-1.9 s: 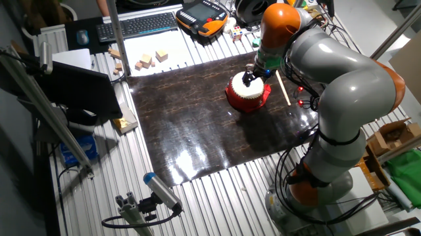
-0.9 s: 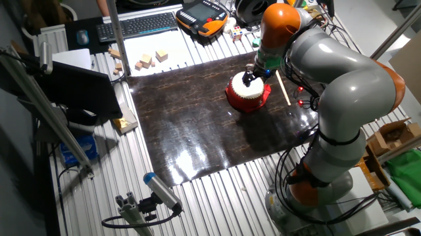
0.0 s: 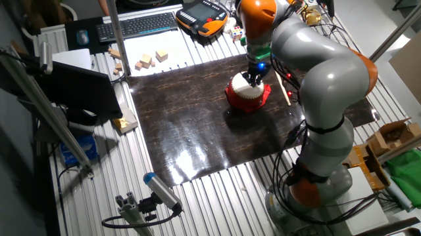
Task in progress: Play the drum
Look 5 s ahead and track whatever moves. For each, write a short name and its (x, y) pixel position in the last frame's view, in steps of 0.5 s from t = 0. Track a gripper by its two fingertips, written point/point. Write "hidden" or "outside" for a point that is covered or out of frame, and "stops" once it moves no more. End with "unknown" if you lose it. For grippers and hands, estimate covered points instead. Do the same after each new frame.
gripper: (252, 86)/(256, 84) (254, 84)/(254, 84) (254, 84)/(254, 84) (254, 84)/(254, 84) (254, 84)/(254, 84) (255, 84)/(255, 84) (260, 74)/(260, 74) (267, 74)/(267, 74) (272, 73)/(272, 73) stops

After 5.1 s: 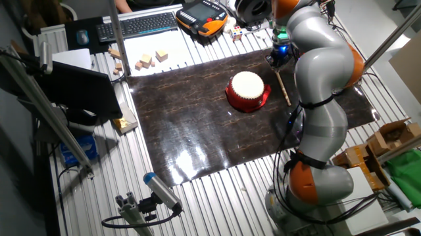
gripper: (274, 70)/(274, 70) (272, 70)/(276, 70) (273, 73)/(278, 72) (274, 74)/(278, 73) (274, 74)/(278, 74) (275, 75)/(279, 74) (274, 77)/(279, 75) stops

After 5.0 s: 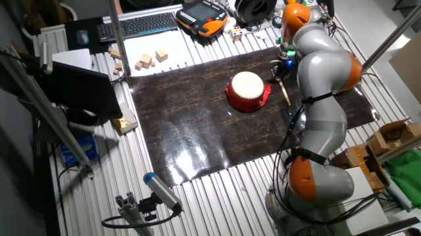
wooden drumstick: (283, 87) (283, 87) (284, 87) (284, 85) (282, 79) (281, 76) (278, 73) (274, 73) (273, 73) (274, 74) (276, 76)
gripper: (275, 79)/(279, 78) (275, 79)/(279, 78) (276, 79)/(278, 79) (276, 77)/(278, 77) (276, 72)/(279, 72) (277, 68)/(280, 68) stops

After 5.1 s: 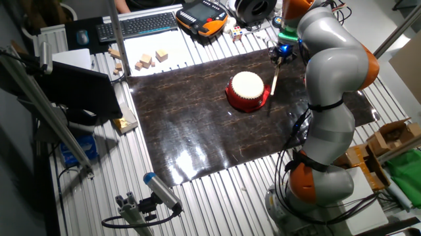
wooden drumstick: (276, 76) (276, 76) (275, 76) (268, 73) (260, 75) stops
gripper: (274, 66)/(277, 67) (274, 66)/(277, 66) (274, 66)/(277, 67) (268, 63)/(271, 63) (263, 62)/(266, 63) stops

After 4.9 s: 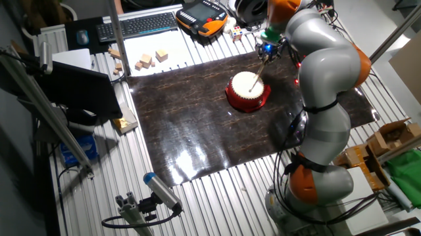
wooden drumstick: (259, 74) (258, 74) (257, 74) (261, 76) (266, 78) (271, 80) (275, 81) (275, 85) (276, 88) (274, 92) (275, 93)
gripper: (261, 62)/(264, 63) (261, 62)/(263, 64) (259, 63)/(262, 64) (263, 63)/(265, 64) (266, 65)/(268, 66) (268, 69)/(271, 69) (270, 72)/(273, 71) (269, 75)/(272, 75) (270, 78)/(272, 78) (269, 81)/(271, 81) (268, 82)/(270, 82)

